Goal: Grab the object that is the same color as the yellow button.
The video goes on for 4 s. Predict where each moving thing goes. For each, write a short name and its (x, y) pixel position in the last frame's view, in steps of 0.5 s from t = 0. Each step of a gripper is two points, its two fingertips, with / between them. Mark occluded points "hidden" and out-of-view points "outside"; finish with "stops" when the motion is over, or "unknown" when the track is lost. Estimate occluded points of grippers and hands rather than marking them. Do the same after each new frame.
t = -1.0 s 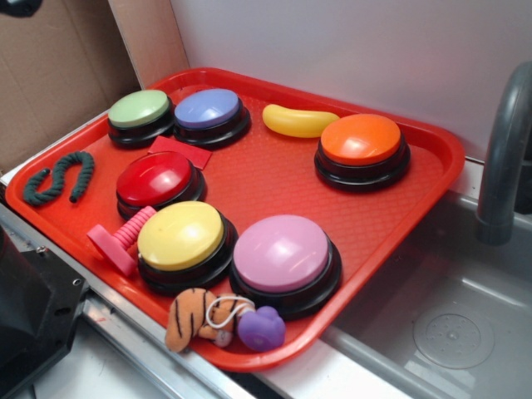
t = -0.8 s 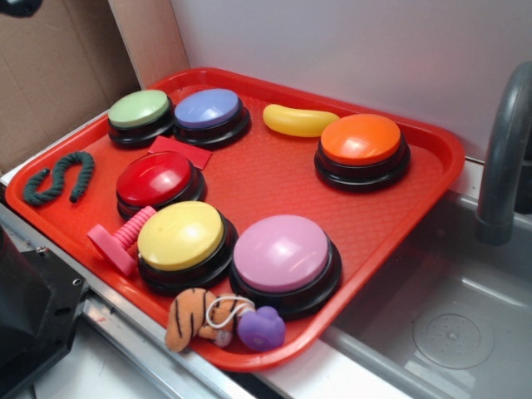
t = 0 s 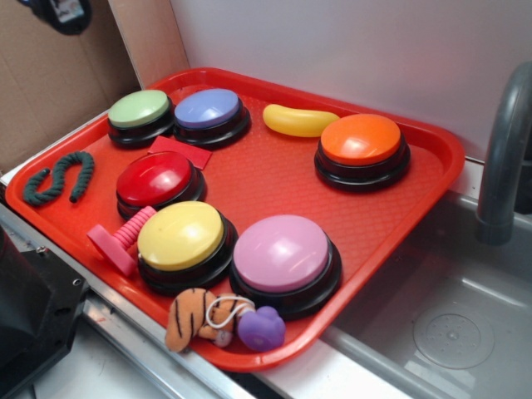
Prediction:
yellow toy banana: (299, 121) (299, 121) (299, 121) (299, 121) (299, 122) (299, 124) (294, 119) (267, 98) (228, 75)
robot's right gripper: (52, 10)/(85, 31) (138, 20)/(151, 50) (221, 55)/(218, 90) (280, 83)/(265, 121) (298, 106)/(276, 142) (297, 120)/(276, 153) (300, 131)/(285, 153) (271, 101)/(260, 122) (206, 74)/(212, 91)

